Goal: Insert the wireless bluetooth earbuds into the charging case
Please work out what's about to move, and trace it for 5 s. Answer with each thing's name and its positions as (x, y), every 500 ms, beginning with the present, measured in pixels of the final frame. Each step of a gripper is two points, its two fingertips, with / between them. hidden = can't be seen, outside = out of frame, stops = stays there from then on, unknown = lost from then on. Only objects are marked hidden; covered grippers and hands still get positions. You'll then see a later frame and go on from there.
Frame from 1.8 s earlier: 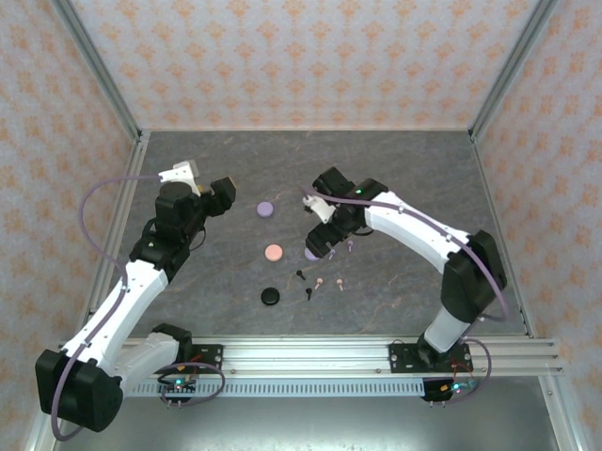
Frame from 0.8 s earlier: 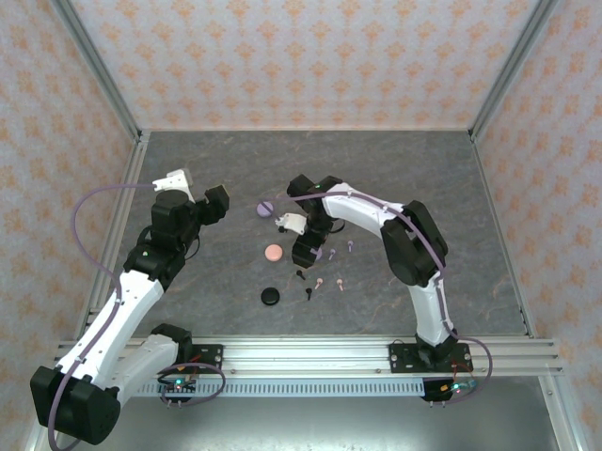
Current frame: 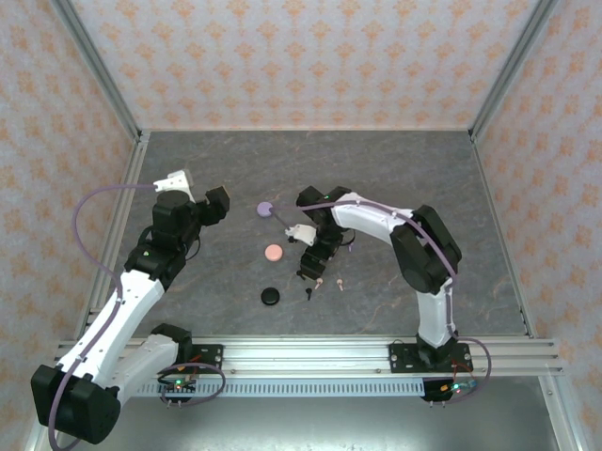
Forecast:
purple charging case: hidden hidden (308, 255) (308, 255) (308, 256) hidden hidden hidden hidden hidden (298, 224)
robot's left gripper: (192, 198)/(219, 190) (192, 199)/(219, 191) (192, 199)/(219, 191) (189, 202)/(216, 193) (189, 202)/(216, 194) (189, 202)/(217, 194) (189, 202)/(217, 194) (189, 202)/(217, 194) (189, 202)/(217, 194) (191, 205)/(218, 197) (227, 198)/(249, 197)
robot's right gripper: (311, 276)/(322, 257) (305, 281)/(317, 264) (311, 266)/(322, 243) (294, 261)/(305, 240) (295, 267)/(306, 248) (303, 276)/(313, 257) (308, 272)/(319, 252) (307, 272)/(318, 249) (309, 274)/(318, 254) (310, 271)/(315, 258) (299, 232)/(305, 218)

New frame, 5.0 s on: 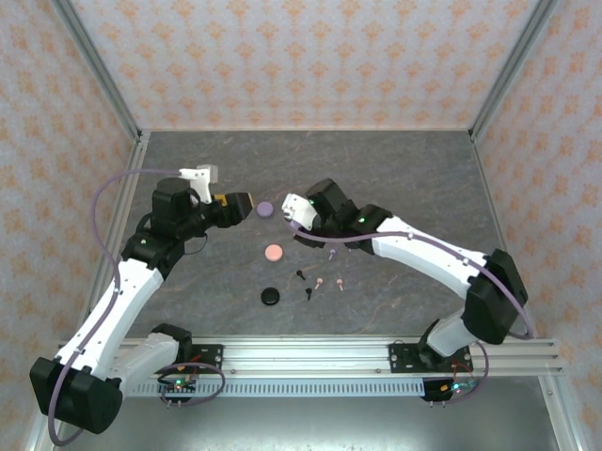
purple charging case: (298, 224) hidden hidden hidden hidden (289, 196) (290, 196) (291, 195) (291, 196) (290, 199) (289, 200)
robot's left gripper: (228, 198)/(249, 197) (262, 202)/(275, 204) (281, 206)/(291, 206) (287, 205)/(291, 205) (282, 199)/(285, 200) (287, 199)/(289, 202) (288, 198)/(291, 202) (289, 200)/(292, 203) (288, 201)/(291, 204) (289, 204)/(291, 209) (285, 205)/(287, 209)
robot's right gripper: (299, 231)/(305, 217) (290, 213)/(298, 197) (287, 211)/(295, 195) (288, 212)/(296, 195) (298, 216)/(314, 185) (304, 198)/(318, 176) (297, 194)/(312, 176) (296, 184)/(313, 168) (322, 172)/(343, 164) (331, 227)/(349, 228) (328, 250)/(342, 250)

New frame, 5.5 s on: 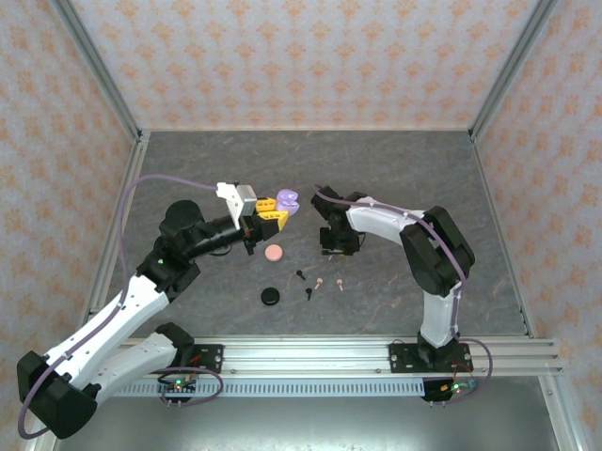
purple charging case: (287, 202) (287, 203) (292, 201) (301, 199) (307, 197) (308, 197) (308, 197) (309, 196) (308, 192) (305, 179) (304, 175)
purple earbud: (331, 255) (330, 249) (326, 233) (321, 209) (318, 195) hidden hidden hidden (309, 193) (307, 180) (307, 177)
robot's left gripper: (284, 207)/(287, 212) (284, 208)/(287, 212) (289, 207)/(291, 211) (299, 206)/(301, 210) (305, 202)/(308, 205) (308, 201)/(310, 204) (308, 201)/(310, 204) (308, 201)/(310, 205) (308, 197)/(310, 201) (303, 184)/(305, 187) (303, 180)/(306, 184)
robot's right gripper: (330, 253)/(340, 253) (332, 252)/(337, 252) (328, 210)/(334, 210) (327, 185)/(332, 182) (317, 185)/(322, 182) (312, 187)/(317, 184) (310, 191)/(315, 187) (306, 193)/(315, 185) (326, 161)/(341, 156) (314, 161)/(329, 160) (307, 170)/(321, 168)

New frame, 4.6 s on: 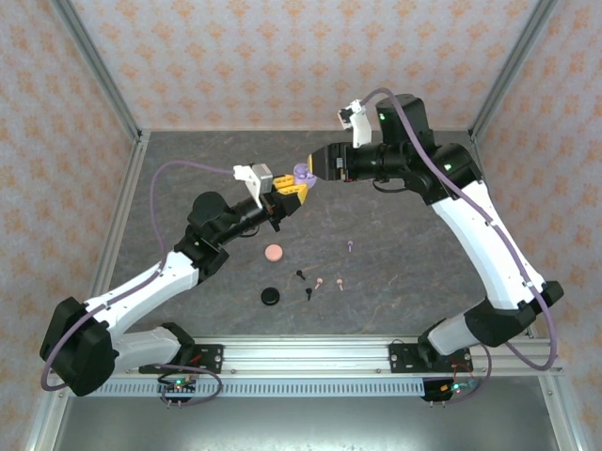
purple charging case: (304, 176) (304, 175) (305, 176) (305, 176) (306, 177) (307, 177) (308, 178) hidden (311, 177) (316, 169) (325, 158)
robot's left gripper: (303, 181)/(306, 185) (303, 180)/(306, 184) (304, 181)/(307, 184) (305, 182)/(308, 185) (306, 182)/(309, 186) (307, 183)/(310, 186) (307, 182)/(310, 185) (308, 181)/(311, 185) (310, 183)/(313, 186) (314, 173)/(317, 177) (324, 163)/(327, 167)
robot's right gripper: (310, 164)/(324, 162) (307, 170)/(320, 169) (304, 174)/(314, 173) (302, 175)/(312, 174) (300, 174)/(310, 172) (298, 174)/(311, 171) (296, 172)/(310, 170) (294, 172)/(312, 168) (303, 163)/(324, 157) (313, 167)/(334, 162) (322, 163)/(342, 158)

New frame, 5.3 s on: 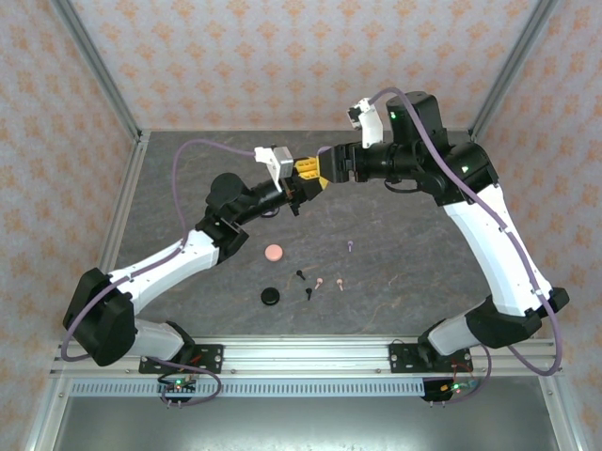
purple charging case: (327, 159) hidden hidden hidden hidden hidden (335, 163) (333, 165) (324, 174) (318, 177) (313, 180)
robot's left gripper: (326, 165)/(328, 169) (328, 165)/(330, 170) (329, 163)/(331, 168) (329, 164)/(332, 168) (333, 167)/(335, 171) (333, 167)/(336, 171) (333, 168)/(336, 172) (333, 168)/(336, 172) (317, 181)/(320, 185) (309, 184)/(312, 188) (310, 186)/(312, 190)
robot's right gripper: (317, 164)/(337, 159) (314, 162)/(332, 157) (312, 158)/(330, 153) (310, 159)/(333, 152) (318, 154)/(341, 147) (324, 161)/(346, 154) (323, 169)/(341, 163) (324, 166)/(343, 160) (370, 180)/(390, 185) (354, 237)/(370, 240) (344, 239)/(356, 241)

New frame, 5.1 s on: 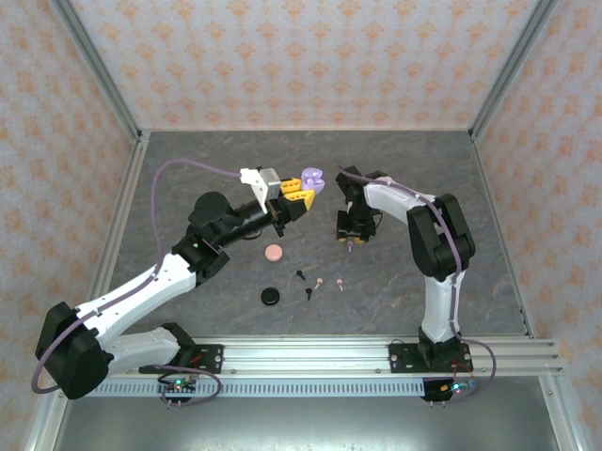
purple charging case: (312, 180) (312, 181) (312, 182) (312, 183) (313, 183) (314, 184) (314, 183) (318, 187) (326, 196) stops
purple earbud: (309, 181) (309, 182) (309, 183) (309, 184) (310, 184) (311, 185) (311, 184) (315, 187) (323, 197) stops
purple earbud: (350, 246) (350, 246) (350, 246) (349, 245) (350, 245) (349, 246) (348, 233) (349, 205) (341, 194) (335, 195) (334, 197)
robot's left gripper: (310, 186)/(312, 190) (310, 187)/(313, 191) (310, 188)/(313, 192) (310, 188)/(313, 193) (310, 189)/(313, 193) (311, 189)/(314, 193) (312, 190)/(315, 194) (315, 190)/(318, 193) (326, 203)/(329, 206) stops
robot's right gripper: (344, 240)/(355, 241) (346, 241)/(354, 242) (347, 245)/(355, 245) (348, 240)/(356, 240) (348, 243)/(357, 243) (350, 243)/(355, 244) (347, 231)/(352, 232) (352, 196)/(358, 197) (343, 180)/(350, 180) (337, 188)/(343, 188) (334, 189)/(341, 189)

